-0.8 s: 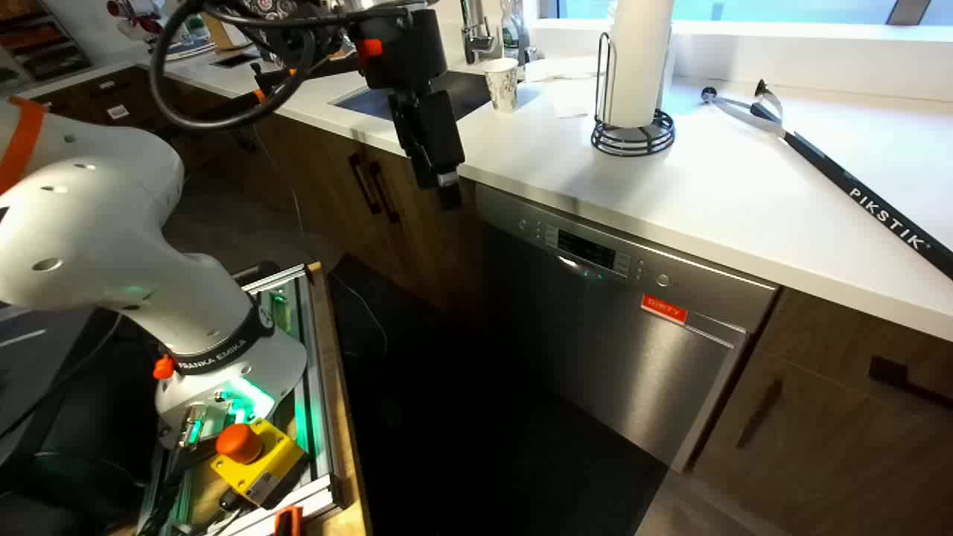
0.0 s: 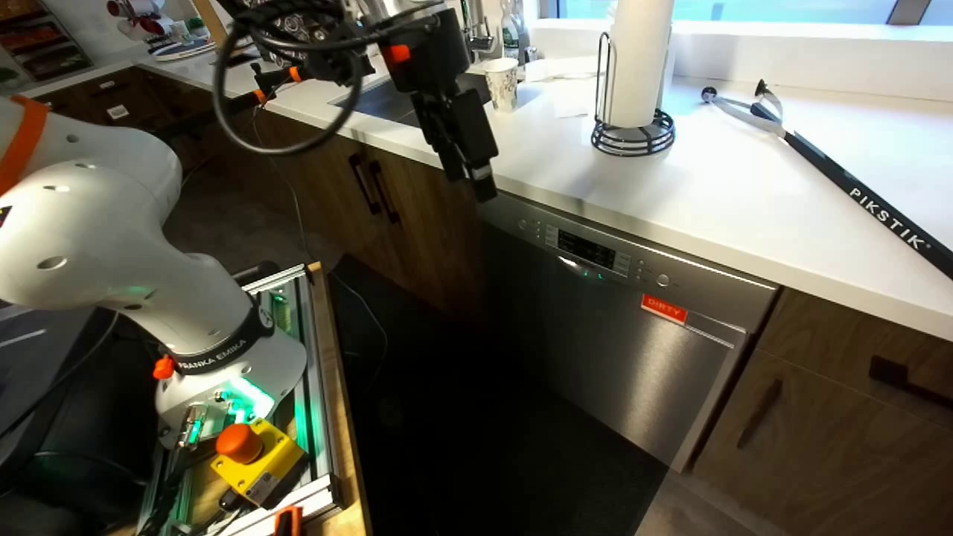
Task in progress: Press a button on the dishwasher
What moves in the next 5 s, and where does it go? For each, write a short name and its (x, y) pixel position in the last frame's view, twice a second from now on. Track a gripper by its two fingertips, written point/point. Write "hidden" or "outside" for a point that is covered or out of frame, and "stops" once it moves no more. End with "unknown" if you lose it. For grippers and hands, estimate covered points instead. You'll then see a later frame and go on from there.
gripper: (490, 198)/(461, 182) (556, 219)/(509, 203) (570, 243)/(521, 224) (572, 241)/(524, 223) (586, 259)/(564, 248) (602, 258)/(601, 258) (605, 260)/(604, 260) (605, 264)/(604, 264) (616, 265)/(616, 265) stops

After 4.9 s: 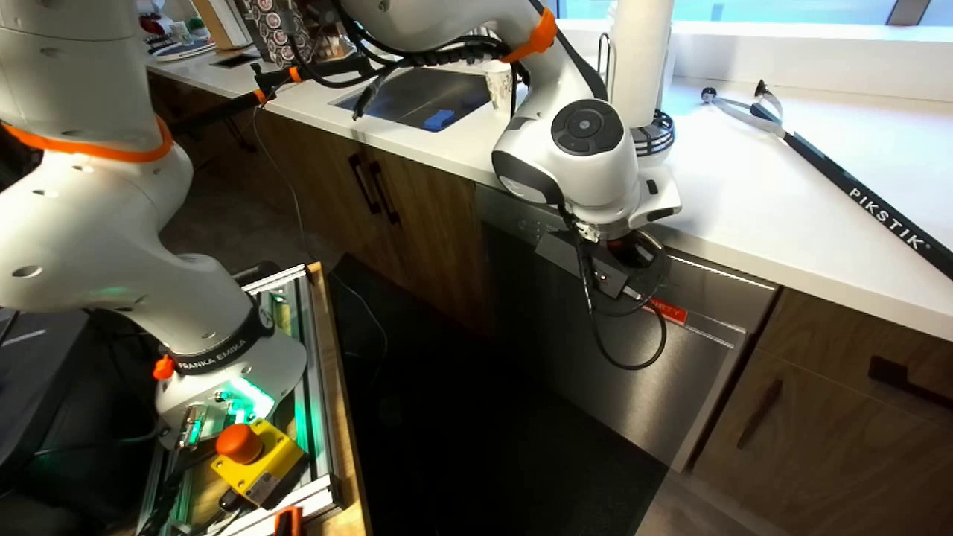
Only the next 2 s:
gripper: (622, 265)/(622, 265) (621, 264)/(621, 264) (621, 264)/(621, 264) (606, 264)/(606, 264) (595, 282)/(595, 282)

